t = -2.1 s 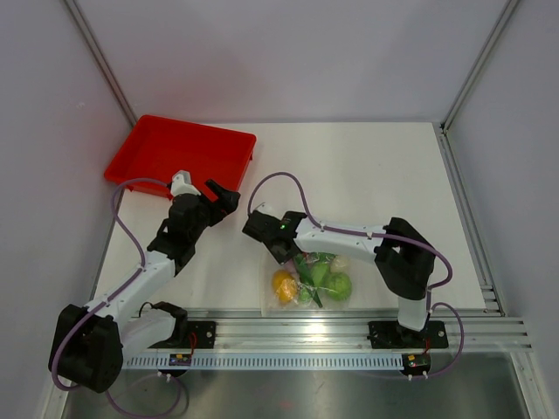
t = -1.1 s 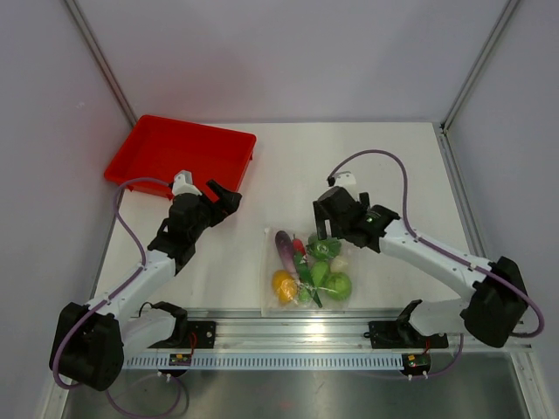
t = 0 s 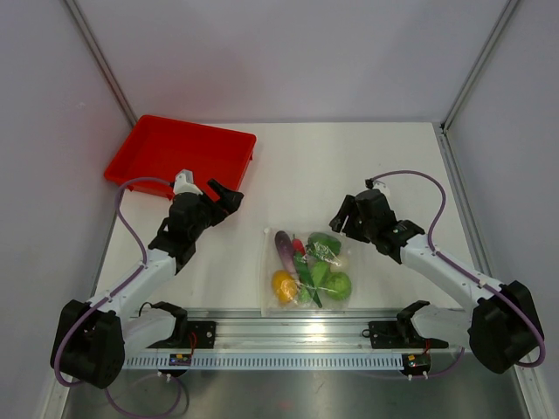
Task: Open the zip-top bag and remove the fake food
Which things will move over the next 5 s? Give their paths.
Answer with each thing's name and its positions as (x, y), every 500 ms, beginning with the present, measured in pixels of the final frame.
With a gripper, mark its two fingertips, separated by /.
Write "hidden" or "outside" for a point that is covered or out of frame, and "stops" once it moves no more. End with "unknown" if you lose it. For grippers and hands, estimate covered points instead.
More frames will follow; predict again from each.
clear zip-top bag: (307, 271) (307, 272) (307, 271) (316, 254) (326, 234) (334, 219) stops
yellow toy lemon: (285, 286) (284, 287) (284, 286) (295, 269) (305, 247) (313, 232) stops
purple toy eggplant: (286, 253) (285, 254) (285, 254) (293, 238) (304, 219) (312, 206) stops
dark green toy cucumber: (307, 279) (306, 279) (307, 278) (317, 259) (327, 238) (335, 223) stops
red toy chili pepper: (301, 251) (300, 252) (300, 252) (308, 236) (318, 217) (325, 204) (325, 204) (325, 204) hidden hidden hidden
dark green toy bell pepper: (324, 246) (322, 246) (321, 245) (327, 229) (336, 210) (342, 196) (342, 196) hidden (342, 196) stops
round green toy cabbage: (338, 286) (337, 285) (338, 283) (346, 263) (355, 241) (361, 226) (361, 226) hidden hidden (361, 227) (362, 229)
light green toy leafy vegetable: (315, 279) (314, 279) (315, 278) (324, 259) (334, 238) (341, 223) stops
white toy garlic: (340, 264) (338, 264) (338, 261) (345, 243) (353, 223) (359, 209) hidden hidden hidden hidden hidden
robot's left gripper: (221, 207)/(241, 194) (221, 208)/(240, 195) (223, 207)/(242, 194) (223, 209)/(242, 196) (231, 215)/(249, 202) (240, 211)/(258, 201) (254, 227)/(273, 217) (266, 232)/(285, 222) (273, 229)/(289, 220) (269, 225)/(287, 220) (263, 227)/(281, 224)
robot's right gripper: (331, 223)/(349, 229) (336, 230)/(346, 233) (341, 233)/(341, 233) (352, 203)/(352, 203) (361, 182)/(363, 184) (359, 168)/(378, 182) (340, 190)/(358, 200) (313, 204)/(329, 210) (303, 208)/(320, 213) (303, 214)/(318, 218) (303, 215)/(318, 218)

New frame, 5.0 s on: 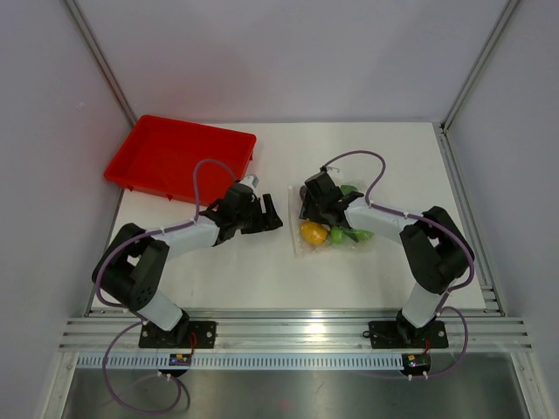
yellow toy lemon: (314, 233) (315, 233) (319, 235) (319, 236) (320, 237) (320, 237) (320, 237) (320, 237) (318, 236) (308, 231) (302, 228)
robot's left gripper: (263, 227)/(282, 224) (272, 231)/(289, 228) (289, 228)/(305, 226) (286, 230)/(303, 228) (291, 223)/(305, 222) (283, 226)/(299, 225) (283, 233)/(298, 229) (301, 227)/(310, 223) (308, 225)/(312, 223) (312, 219)/(312, 219) (312, 214)/(312, 214)
robot's right gripper: (303, 215)/(318, 218) (303, 215)/(318, 218) (303, 215)/(318, 218) (309, 204)/(326, 210) (323, 217)/(339, 227) (325, 225)/(341, 235) (333, 210)/(349, 220) (341, 198)/(356, 210) (340, 200)/(354, 210) (329, 209)/(342, 217) (330, 209)/(343, 217)

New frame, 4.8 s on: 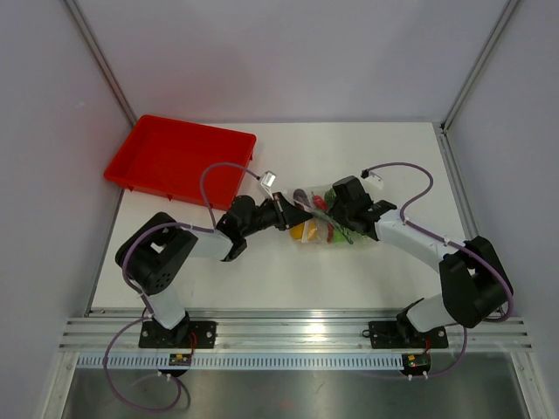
robot's left gripper: (312, 215)/(312, 215) (310, 214)/(312, 214) (300, 214)/(309, 214) (271, 217)/(293, 213) (267, 241)/(288, 234) (266, 244)/(287, 238) (269, 239)/(290, 235) (274, 237)/(295, 233) (279, 235)/(298, 231) (284, 234)/(302, 229) (285, 234)/(302, 228)
robot's right gripper: (330, 210)/(342, 217) (331, 210)/(343, 218) (331, 210)/(344, 217) (332, 210)/(344, 217) (331, 209)/(344, 217) (320, 211)/(336, 218) (303, 215)/(327, 222) (300, 227)/(322, 233) (306, 234)/(312, 236) (310, 229)/(321, 233) (314, 231)/(323, 234)

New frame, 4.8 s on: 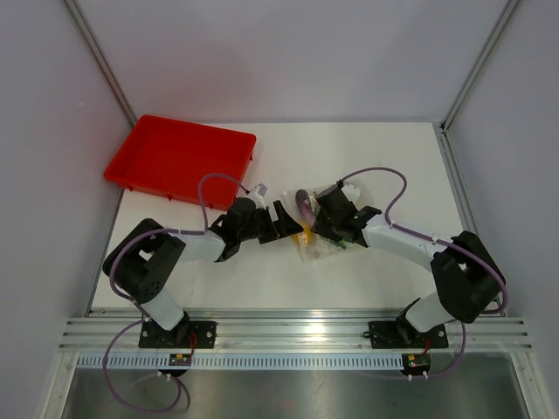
yellow toy lemon: (302, 233) (299, 232) (297, 231) (294, 230) (292, 229) (292, 229) (279, 216) (257, 192) (233, 176) (214, 170) (214, 171)
robot's left gripper: (284, 234)/(302, 228) (284, 237)/(301, 231) (284, 235)/(301, 228) (283, 228)/(298, 221) (283, 230)/(298, 222) (287, 229)/(298, 223) (271, 216)/(282, 210) (252, 198)/(262, 190) (221, 174)/(230, 160) (209, 175)/(217, 160) (202, 182)/(211, 167)

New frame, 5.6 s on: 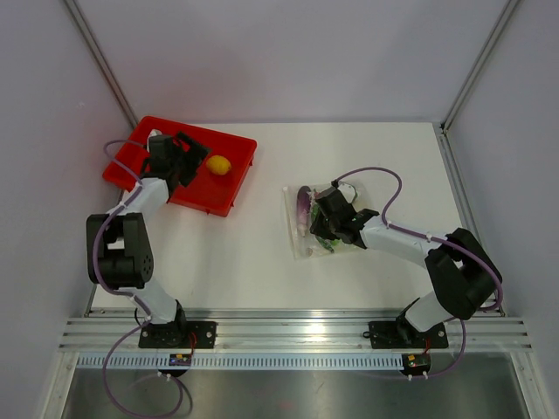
robot's left gripper: (197, 172)/(210, 151) (207, 165)/(216, 146) (235, 175)/(246, 162) (242, 202)/(242, 202) (258, 207)/(258, 207) (266, 210)/(266, 210) (278, 220)/(278, 220) (285, 225)/(285, 225) (290, 224)/(291, 223) (291, 225)/(294, 223) (295, 224)/(299, 221)
robot's right gripper: (312, 228)/(317, 230) (312, 227)/(318, 229) (312, 226)/(319, 227) (312, 226)/(319, 227) (311, 226)/(321, 228) (311, 226)/(321, 228) (312, 225)/(322, 227) (313, 224)/(323, 226) (300, 196)/(312, 199) (310, 201)/(320, 203) (304, 204)/(313, 207)

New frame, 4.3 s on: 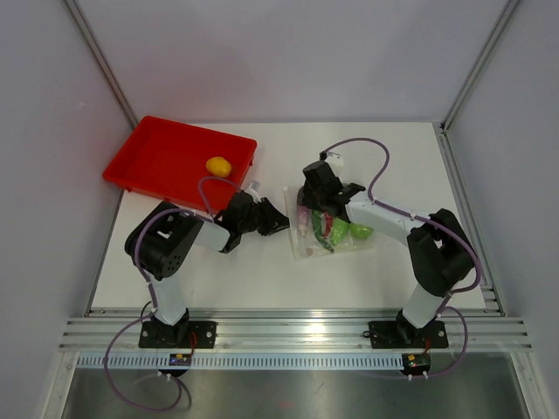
clear zip-top bag: (328, 219) (329, 219) (329, 219) (330, 218) (330, 218) (331, 218) (334, 217) (336, 216) (337, 216) (341, 215) (345, 214)
dark green toy cucumber: (320, 229) (320, 229) (319, 230) (319, 230) (319, 230) (319, 229) (321, 228) (322, 227) (323, 227) (328, 226) (333, 225)
red toy chili pepper: (327, 216) (327, 216) (326, 216) (326, 216) (326, 216) (326, 216) (328, 215) (330, 215) (330, 215) (335, 213) (340, 212)
round green toy cabbage: (361, 227) (360, 226) (359, 226) (359, 225) (359, 225) (360, 225) (362, 225) (363, 224) (365, 224) (369, 223) (374, 222)
light green toy leafy vegetable: (338, 229) (338, 229) (338, 228) (337, 227) (337, 227) (338, 227) (340, 226) (341, 226) (342, 226) (346, 225) (351, 224)
robot's left gripper: (291, 224)/(293, 222) (293, 226)/(297, 223) (296, 225)/(303, 221) (298, 225)/(306, 221) (296, 225)/(303, 222) (293, 223)/(301, 220) (297, 218)/(306, 217) (299, 219)/(308, 219) (299, 218)/(306, 219) (291, 218)/(298, 219) (287, 218)/(294, 220)
robot's right gripper: (303, 198)/(314, 201) (306, 203)/(316, 206) (303, 205)/(311, 208) (302, 205)/(310, 208) (304, 206)/(310, 209) (307, 207)/(312, 210) (309, 207)/(312, 209) (309, 210)/(312, 212) (311, 210)/(314, 211) (318, 208)/(320, 210) (323, 206)/(326, 208)

